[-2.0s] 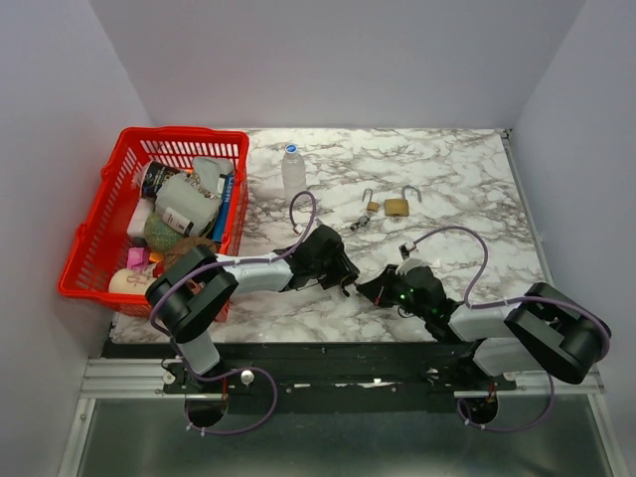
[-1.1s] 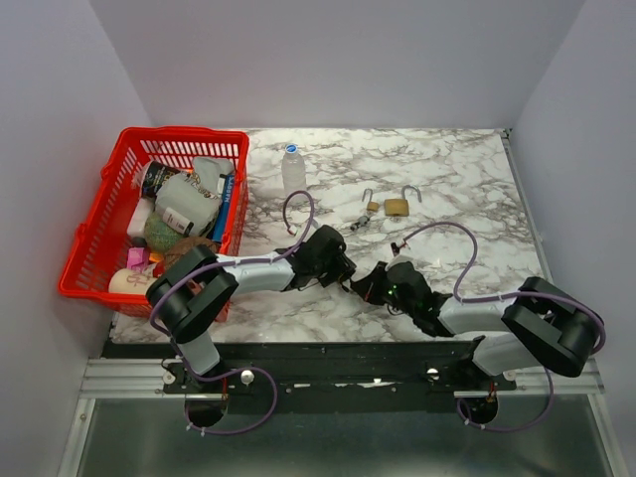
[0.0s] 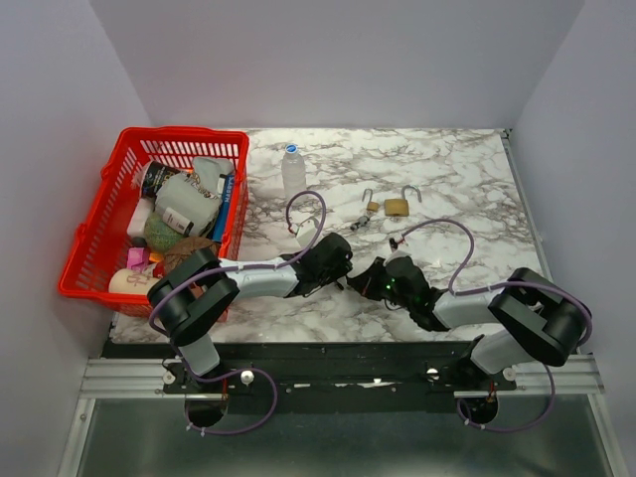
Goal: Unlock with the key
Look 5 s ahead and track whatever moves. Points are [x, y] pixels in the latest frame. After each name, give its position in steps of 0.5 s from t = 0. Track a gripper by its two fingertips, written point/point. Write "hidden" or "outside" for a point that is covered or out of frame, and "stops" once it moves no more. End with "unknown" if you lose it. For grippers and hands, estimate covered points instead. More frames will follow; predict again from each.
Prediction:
yellow padlock: [339, 278] [337, 278] [338, 278] [344, 269] [353, 254] [358, 247] [346, 276] [341, 291] [345, 302] [343, 302] [339, 291]
small silver keys: [347, 282] [346, 281] [345, 281] [350, 278] [356, 275] [357, 277] [341, 303] [330, 314] [331, 324] [329, 321] [331, 309]
robot's left gripper: [336, 273]/[349, 266] [335, 272]/[348, 265] [336, 273]/[349, 266] [340, 264]/[353, 257] [348, 249]/[360, 246] [352, 254]/[365, 255] [338, 283]/[347, 292] [338, 294]/[345, 305] [344, 304]/[348, 315] [342, 303]/[346, 314] [326, 283]/[338, 293]
robot's right gripper: [350, 279]/[350, 279] [349, 276]/[349, 276] [345, 274]/[345, 274] [350, 266]/[350, 266] [356, 255]/[356, 255] [368, 260]/[378, 256] [359, 251]/[373, 235] [353, 281]/[357, 259] [351, 306]/[345, 282] [348, 301]/[347, 297] [339, 281]/[339, 281]

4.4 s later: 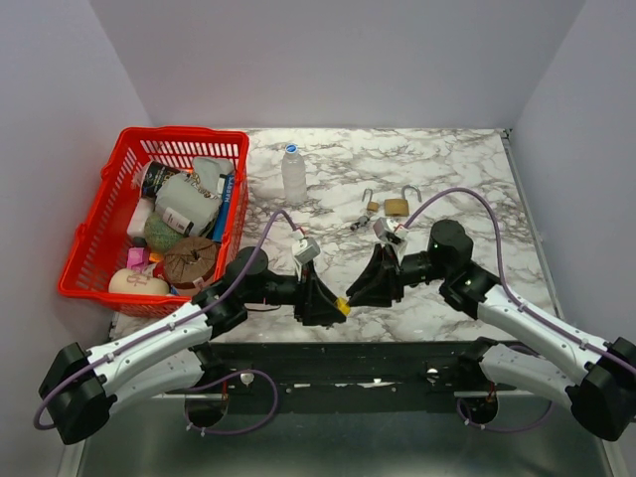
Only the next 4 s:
yellow padlock: [344, 304] [340, 293] [336, 282] [332, 271] [332, 242] [330, 218] [331, 212] hidden hidden
small silver keys: [329, 324] [330, 311] [332, 298] [333, 285] [332, 256] [328, 229] [329, 223] hidden hidden
robot's left gripper: [343, 304]/[347, 315] [329, 282]/[340, 293] [321, 283]/[336, 288] [329, 262]/[344, 265] [321, 232]/[336, 233] [322, 209]/[337, 210] [314, 205]/[342, 207] [331, 192]/[360, 199] [310, 185]/[346, 195]
robot's right gripper: [349, 303]/[347, 295] [339, 282]/[339, 282] [347, 271]/[364, 266] [378, 258]/[400, 257] [402, 256]/[426, 255] [411, 260]/[436, 261] [410, 261]/[435, 263] [407, 264]/[435, 266] [412, 257]/[440, 258]

